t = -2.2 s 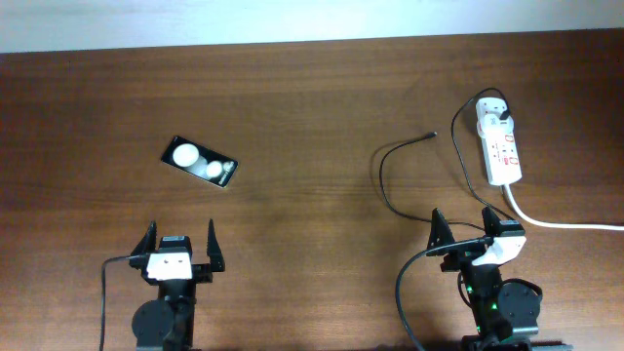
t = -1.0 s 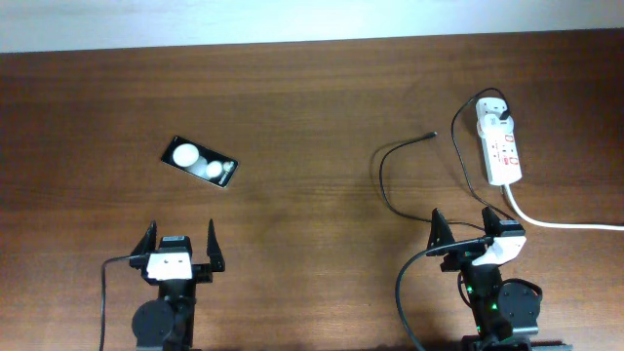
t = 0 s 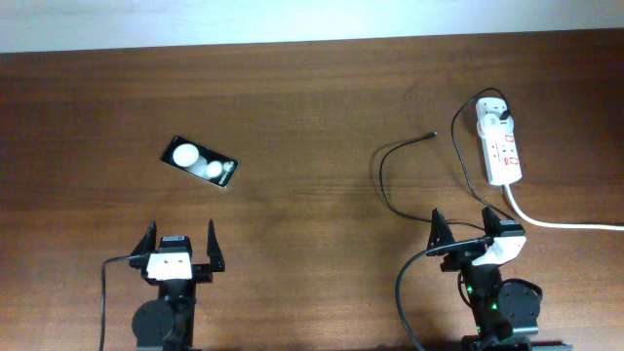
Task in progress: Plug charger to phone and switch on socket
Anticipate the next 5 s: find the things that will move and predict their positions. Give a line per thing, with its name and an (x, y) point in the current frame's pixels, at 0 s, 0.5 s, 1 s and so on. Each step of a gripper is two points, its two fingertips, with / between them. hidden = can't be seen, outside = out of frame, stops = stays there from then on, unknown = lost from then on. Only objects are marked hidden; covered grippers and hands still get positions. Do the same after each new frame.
robot's left gripper: (156, 224)/(210, 221) (160, 232)/(214, 232) (153, 205)/(209, 205) (204, 196)/(249, 200) (181, 179)/(224, 158) (184, 169)/(215, 136) (193, 173)/(218, 140) (190, 175)/(210, 145) (194, 182)/(214, 156) (191, 182)/(214, 153) (194, 182)/(212, 158)

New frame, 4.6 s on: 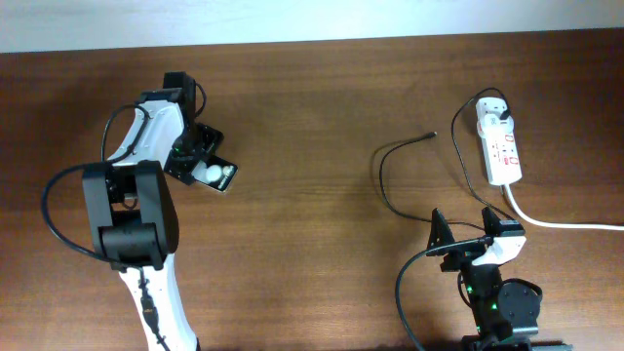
black smartphone: (201, 166) (201, 166) (192, 168) (180, 174) (181, 191) (216, 184) (248, 176) (259, 170) (261, 168) (260, 164) (258, 160)
robot's left gripper: (193, 183)/(214, 154) (194, 182)/(212, 158) (191, 189)/(212, 167) (166, 187)/(192, 160) (164, 200)/(193, 170) (195, 196)/(222, 168) (240, 192)/(260, 161) (253, 183)/(268, 150) (253, 182)/(268, 150) (254, 172)/(267, 139) (251, 171)/(265, 138)
robot's right gripper: (436, 210)/(483, 209) (436, 210)/(483, 209) (436, 210)/(483, 209) (436, 210)/(483, 209) (436, 210)/(483, 209) (436, 210)/(483, 209) (436, 210)/(483, 209) (436, 210)/(483, 209) (410, 224)/(432, 219) (396, 239)/(402, 240) (372, 203)/(396, 206)

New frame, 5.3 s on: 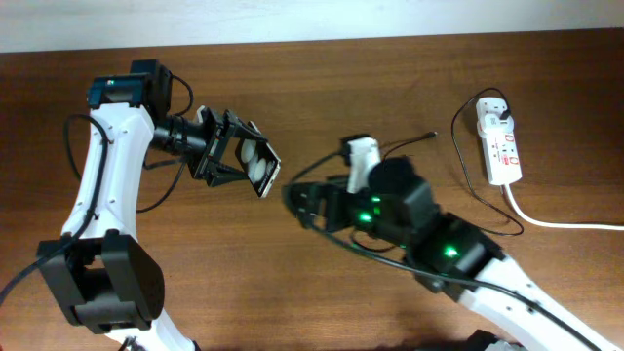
black smartphone: (257, 159) (257, 160) (254, 162) (263, 165) (279, 169) (292, 174) (289, 179) (286, 179) (278, 180) (270, 180) (264, 185)
robot's left gripper: (250, 172)/(265, 139) (247, 174)/(263, 142) (246, 174)/(262, 142) (211, 176)/(231, 133) (116, 268)/(175, 246) (183, 244)/(202, 211) (212, 233)/(210, 193) (273, 207)/(270, 170) (274, 190)/(272, 177) (275, 180)/(275, 180) (256, 182)/(256, 182)
robot's right gripper: (284, 188)/(325, 180) (246, 167)/(272, 167) (254, 163)/(261, 164) (275, 161)/(275, 162) (308, 165)/(309, 165) (310, 172)/(311, 172) (306, 178)/(306, 178) (305, 178)/(305, 178) (288, 182)/(288, 183) (287, 179)/(291, 186) (298, 178)/(317, 188)

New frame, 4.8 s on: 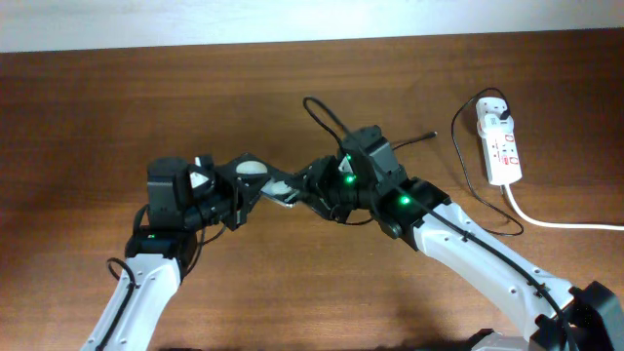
black smartphone: (265, 180) (264, 192) (273, 203) (277, 208) (277, 208) (277, 208) (277, 208) (277, 208) (277, 196) (277, 167) (292, 158)
black charger cable: (450, 175) (450, 175) (450, 175) (450, 175) (450, 175) (449, 177) (447, 182) (446, 186) (447, 191) (450, 199) (420, 210)
robot's left gripper: (268, 179)/(268, 179) (269, 191)/(269, 191) (278, 205)/(278, 205) (278, 205)/(278, 205) (278, 205)/(278, 204) (278, 204)/(278, 204) (278, 204)/(278, 204) (278, 204)/(278, 204) (278, 204)/(278, 204) (278, 165)/(278, 165) (295, 157)/(295, 157)
robot's right gripper: (288, 180)/(299, 194) (329, 186)/(355, 197) (356, 179)/(400, 197) (406, 134)/(434, 154) (408, 138)/(415, 147) (396, 142)/(413, 154) (402, 143)/(404, 144) (355, 173)/(386, 175) (380, 182)/(380, 182) (396, 207)/(396, 207) (332, 241)/(332, 241)

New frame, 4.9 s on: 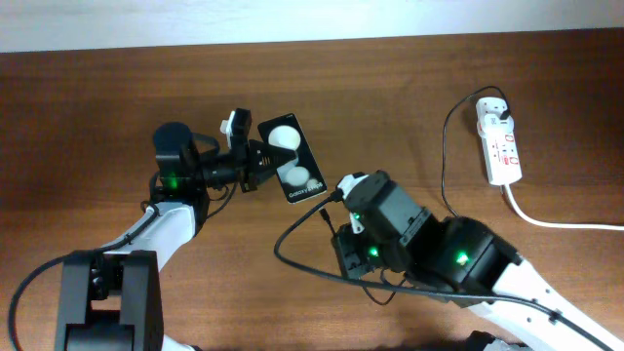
black charger cable: (421, 210) (418, 210) (416, 209) (416, 209) (416, 209) (415, 209) (414, 209) (410, 209) stops
robot's right gripper: (336, 241)/(336, 241) (324, 236)/(325, 235) (324, 236)/(325, 236) (322, 236)/(322, 236) (323, 238)/(324, 238) (322, 237)/(323, 237) (317, 233)/(317, 233) (308, 229)/(326, 223) (291, 221)/(327, 208) (286, 215)/(326, 201) (286, 213)/(324, 198)

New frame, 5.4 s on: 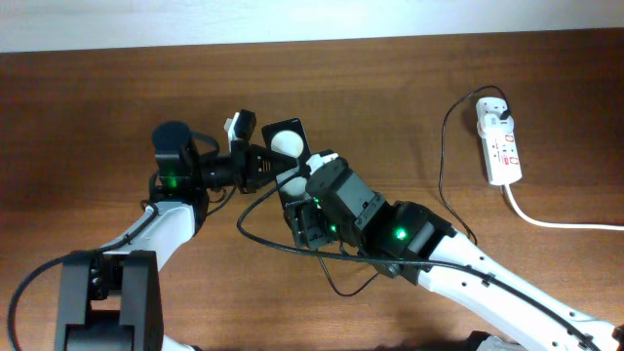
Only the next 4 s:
black smartphone: (291, 164) (291, 164) (291, 163) (289, 160) (298, 163) (304, 168) (316, 166) (320, 172) (320, 171)
black charger cable: (409, 210) (409, 210) (408, 209) (408, 208) (414, 207) (422, 208) (425, 208) stops
robot's left gripper: (295, 163)/(295, 163) (295, 163)/(295, 163) (294, 161)/(294, 161) (294, 160)/(294, 160) (308, 153)/(308, 153) (313, 148)/(313, 148) (320, 166)/(320, 166) (319, 172)/(335, 166) (305, 167)/(336, 159)
robot's right gripper: (286, 216)/(321, 204) (296, 222)/(315, 215) (304, 226)/(305, 225) (285, 222)/(307, 214) (310, 220)/(359, 203) (324, 228)/(374, 211) (325, 229)/(375, 213) stops

